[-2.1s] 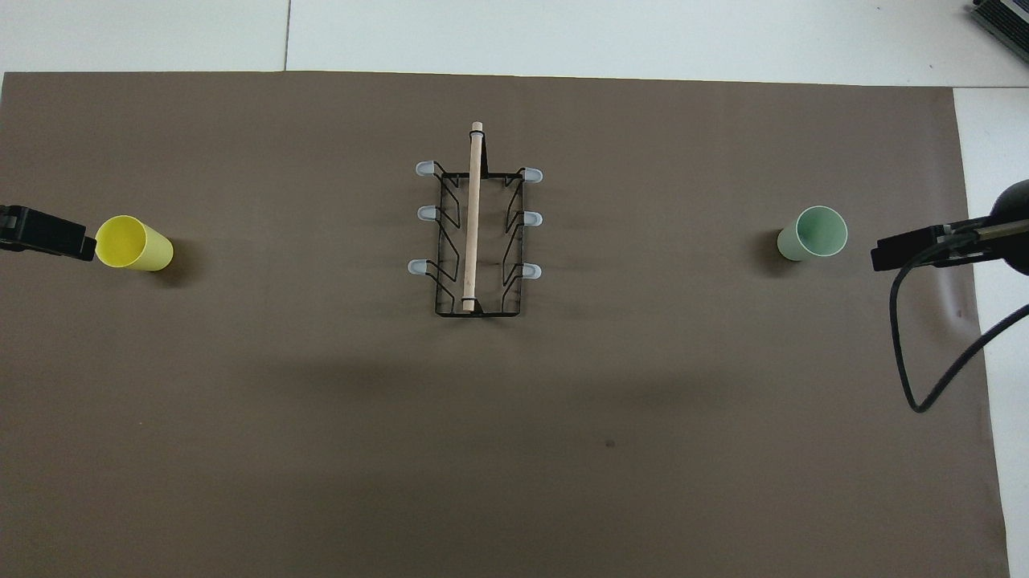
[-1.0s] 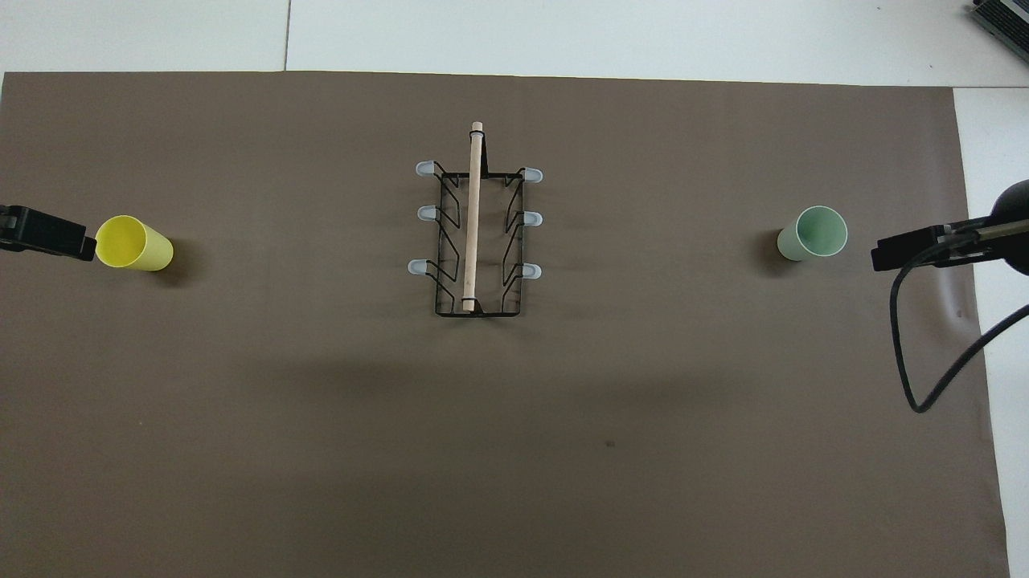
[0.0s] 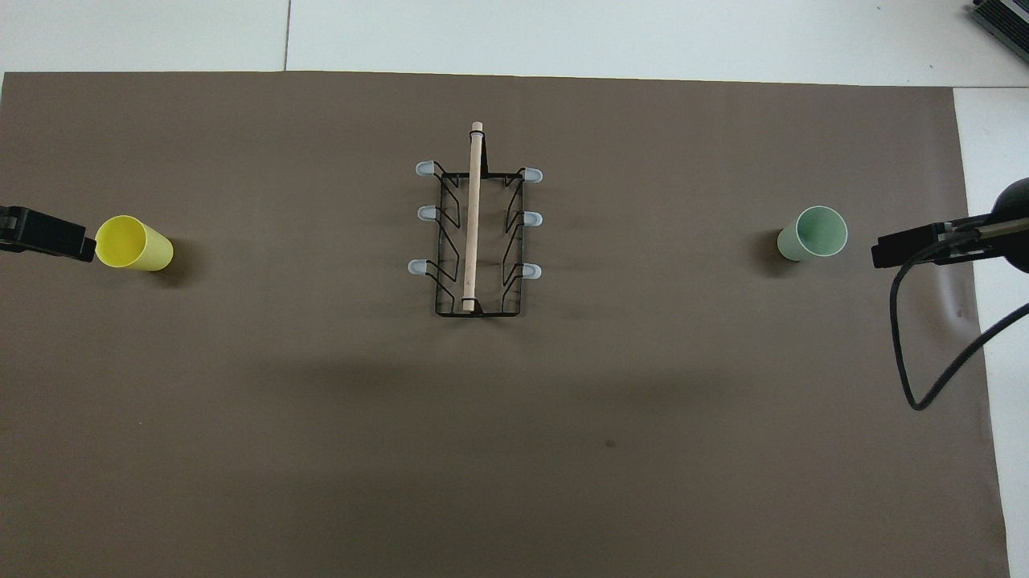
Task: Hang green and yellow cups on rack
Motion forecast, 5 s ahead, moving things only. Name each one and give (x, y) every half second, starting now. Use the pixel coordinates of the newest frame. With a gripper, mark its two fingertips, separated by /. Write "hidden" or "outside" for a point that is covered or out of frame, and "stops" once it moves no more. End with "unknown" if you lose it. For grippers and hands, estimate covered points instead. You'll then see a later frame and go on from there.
robot's left gripper: (82, 250)/outside (83, 249)/outside (89, 251)/(1, 241) (90, 251)/(2, 244) (104, 226)/(25, 227) (94, 190)/(30, 219) (101, 178)/(64, 230) (84, 188)/(73, 245) (96, 223)/(106, 275) (121, 232)/(136, 282) (146, 221)/(164, 270)
robot's right gripper: (970, 246)/(881, 256) (935, 236)/(851, 248) (888, 235)/(811, 247) (847, 239)/(778, 252) (841, 240)/(777, 272) (860, 249)/(808, 297) (858, 237)/(829, 298) (793, 221)/(792, 280) (766, 215)/(777, 270) (779, 212)/(797, 263) (791, 207)/(816, 255)

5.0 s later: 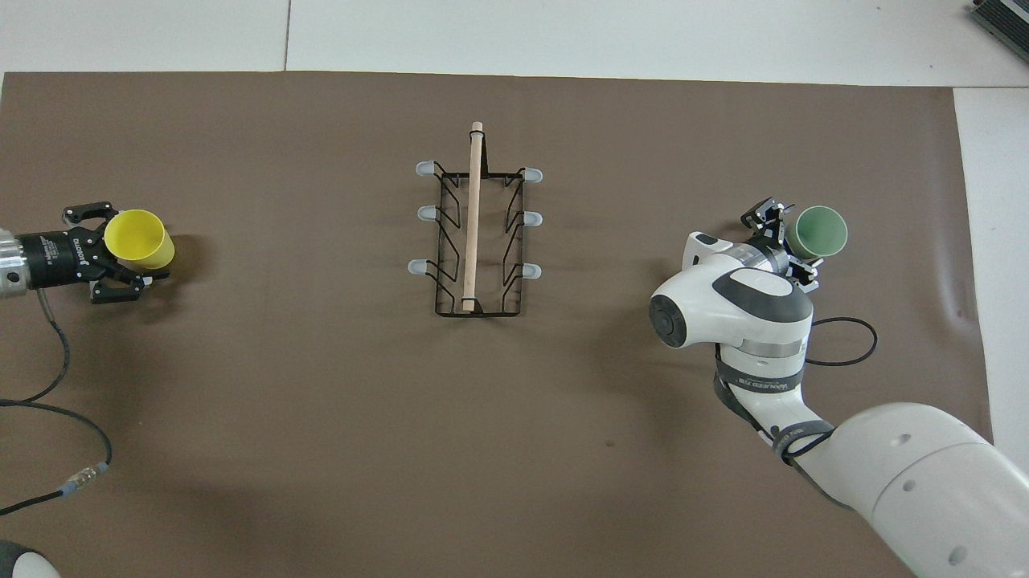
yellow cup: (140, 239) (157, 232) (150, 189) (168, 193) (258, 225) (336, 216) (368, 212) (391, 229) (410, 247) (422, 266) (431, 275)
green cup: (814, 233) (825, 233) (830, 233) (844, 233) hidden (783, 236) (741, 220) (700, 223) (616, 232) (549, 247) (528, 256)
robot's left gripper: (145, 220)/(164, 269) (167, 212)/(179, 252) (160, 165)/(169, 210) (174, 159)/(162, 209) (275, 205)/(239, 246) (362, 190)/(319, 217) (397, 205)/(352, 219) (418, 218)/(376, 228) (437, 232)/(395, 240) (452, 253)/(400, 265) (430, 228)/(368, 245)
robot's right gripper: (792, 207)/(817, 255) (806, 211)/(830, 253) (814, 213)/(830, 244) (829, 214)/(837, 250) (816, 222)/(810, 260) (773, 226)/(755, 263) (721, 205)/(704, 244) (692, 202)/(675, 245) (576, 197)/(550, 237) (539, 208)/(511, 244) (523, 223)/(496, 256)

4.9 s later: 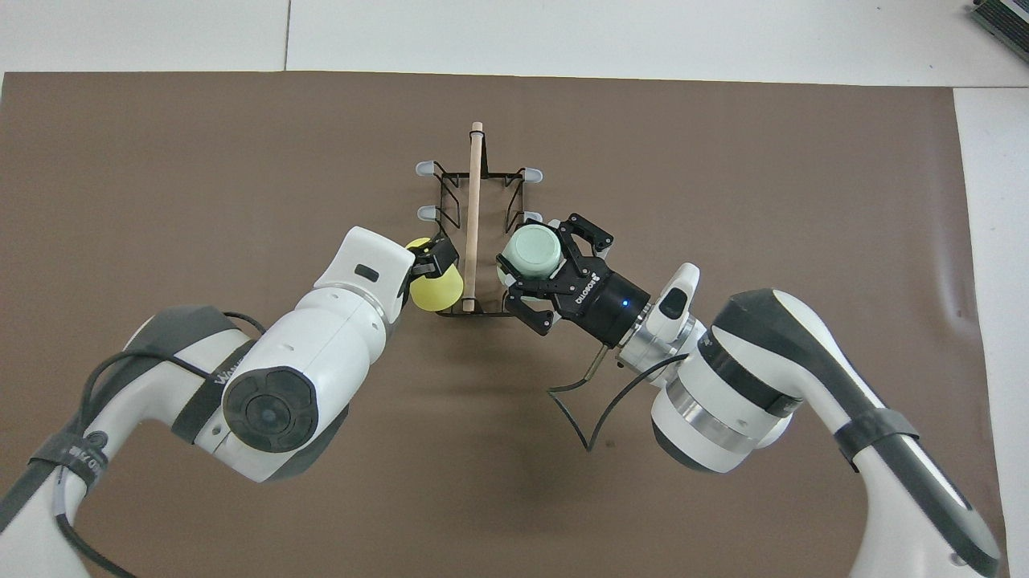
green cup: (529, 255) (526, 260) (514, 268) stops
robot's left gripper: (437, 239)/(378, 256) (392, 209)/(324, 221) (287, 220)/(212, 213) (158, 233)/(74, 214) (122, 250)/(36, 233) (129, 261)/(45, 244) (127, 271)/(42, 258) stops
robot's right gripper: (522, 222)/(495, 256) (520, 226)/(493, 259) (509, 237)/(485, 268) (506, 242)/(483, 272) (520, 240)/(485, 287) (517, 248)/(482, 294) (530, 253)/(494, 296) (555, 242)/(514, 287) (576, 237)/(534, 284) (608, 235)/(562, 282) (637, 230)/(591, 282)

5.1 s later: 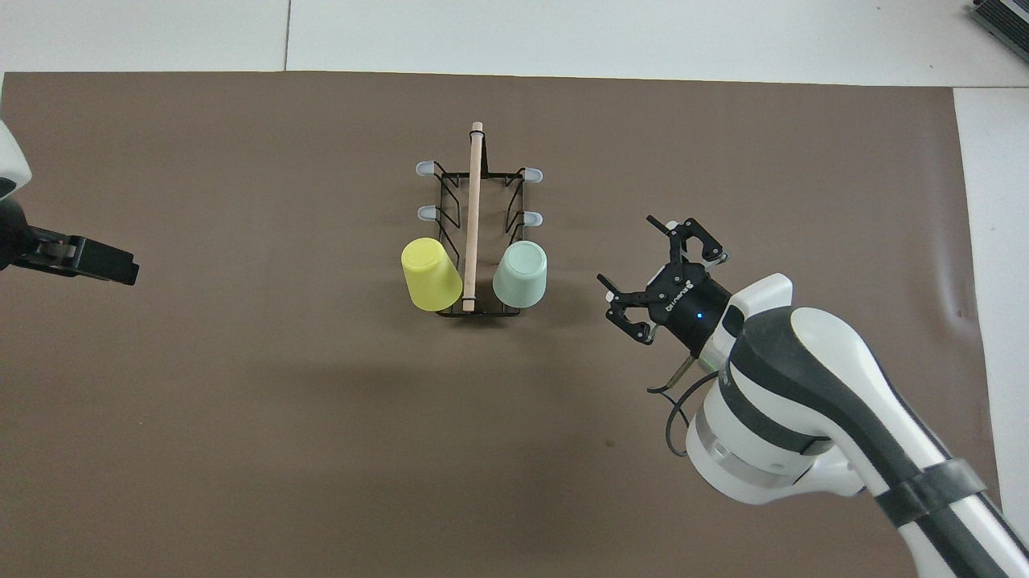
robot's right gripper: (649, 222)/(604, 275) (705, 185)/(672, 245) (767, 193)/(758, 258) (791, 221)/(790, 289) (813, 229)/(795, 294) (826, 250)/(789, 301) (848, 269)/(794, 304) (871, 266)/(809, 290) (869, 264)/(802, 278) (866, 263)/(798, 275) (864, 260)/(794, 270)

